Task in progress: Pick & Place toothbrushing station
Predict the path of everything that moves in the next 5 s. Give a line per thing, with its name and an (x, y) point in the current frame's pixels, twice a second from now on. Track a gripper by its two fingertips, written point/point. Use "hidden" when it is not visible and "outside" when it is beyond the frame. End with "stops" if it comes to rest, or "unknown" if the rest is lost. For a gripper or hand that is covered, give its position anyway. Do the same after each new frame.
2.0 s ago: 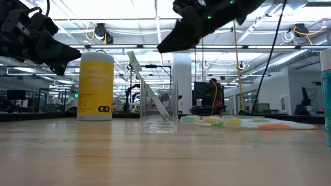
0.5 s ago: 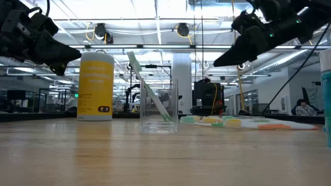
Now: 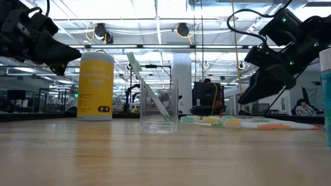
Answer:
green and white toothbrush: (252, 119) (252, 119) (252, 119) (252, 119) (252, 119) (252, 119) (253, 119) (254, 119) (254, 119) (252, 119) (248, 114)
right gripper: (240, 103)/(238, 102) (243, 118)/(239, 114) (238, 120)/(234, 115) (236, 120)/(232, 116) (233, 120)/(230, 116) (230, 120)/(228, 117) (229, 120)/(228, 117) (228, 119)/(228, 117) (228, 119)/(228, 117) (227, 118)/(227, 116) (218, 110)/(219, 108)

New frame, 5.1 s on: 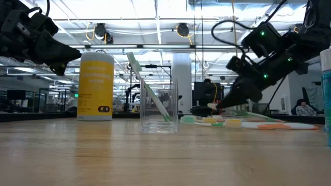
green and white toothbrush: (247, 113) (225, 86) (204, 59) (182, 58) (159, 63) (146, 70) (147, 79) (147, 81) (150, 85) stops
right gripper: (216, 107)/(217, 106) (201, 72)/(202, 73) (187, 37)/(188, 39) (165, 33)/(166, 35) (141, 37)/(142, 38) (127, 44)/(128, 46) (126, 53)/(127, 55) (126, 55)/(127, 56) (126, 54)/(128, 57) (138, 55)/(140, 59) (158, 57)/(158, 60)

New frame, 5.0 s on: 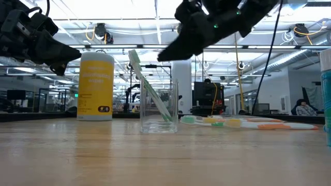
green and white toothbrush: (225, 123) (225, 123) (225, 123) (225, 123) (225, 123) (225, 123) (225, 123) (226, 123) (231, 112) (225, 91) (225, 90)
right gripper: (158, 57)/(158, 60) (175, 79)/(173, 79) (192, 101)/(188, 99) (189, 125)/(186, 116) (184, 126)/(185, 117) (184, 125)/(184, 119) (184, 125)/(184, 120) (184, 125)/(183, 122) (190, 114)/(189, 112) (183, 86)/(183, 85) (184, 84)/(183, 83)

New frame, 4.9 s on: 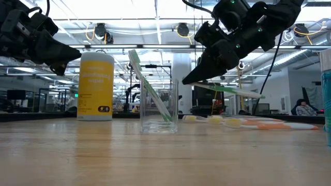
green and white toothbrush: (224, 89) (228, 92) (234, 89) (242, 80) (239, 76) (228, 69) (209, 62) (184, 54) (159, 47) (153, 56) (151, 69)
right gripper: (183, 83)/(183, 82) (187, 88)/(186, 86) (193, 86)/(193, 84) (201, 76)/(201, 74) (200, 63)/(200, 61) (193, 48)/(194, 48) (178, 37)/(179, 38) (158, 27)/(160, 28) (139, 17)/(140, 19) (132, 28)/(133, 29) (127, 43)/(128, 45)

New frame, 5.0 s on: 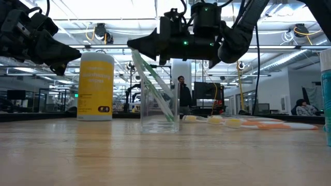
green and white toothbrush: (151, 69) (151, 69) (158, 86) stops
right gripper: (127, 43)/(128, 45) (127, 43)/(128, 45) (127, 43)/(130, 48) (129, 40)/(132, 45) (140, 46)/(142, 50) (145, 48)/(146, 52) (180, 73)/(179, 73) (207, 98)/(204, 97) (231, 109)/(229, 106) (244, 118)/(241, 115) (246, 120)/(242, 117)

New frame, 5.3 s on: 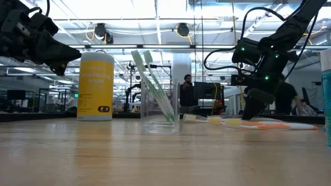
orange toothbrush in clear wrapper: (241, 119) (245, 119) (248, 114) (234, 94) (219, 71) (226, 52) (239, 35) (240, 34) (221, 37) (200, 35) (179, 31)
right gripper: (245, 120)/(242, 118) (245, 120)/(243, 119) (248, 116)/(246, 114) (231, 95)/(231, 93) (214, 68)/(216, 67) (219, 47)/(222, 45) (229, 26)/(233, 24) (230, 23)/(235, 21) (215, 30)/(219, 28) (195, 29)/(198, 27) (173, 25)/(176, 24)

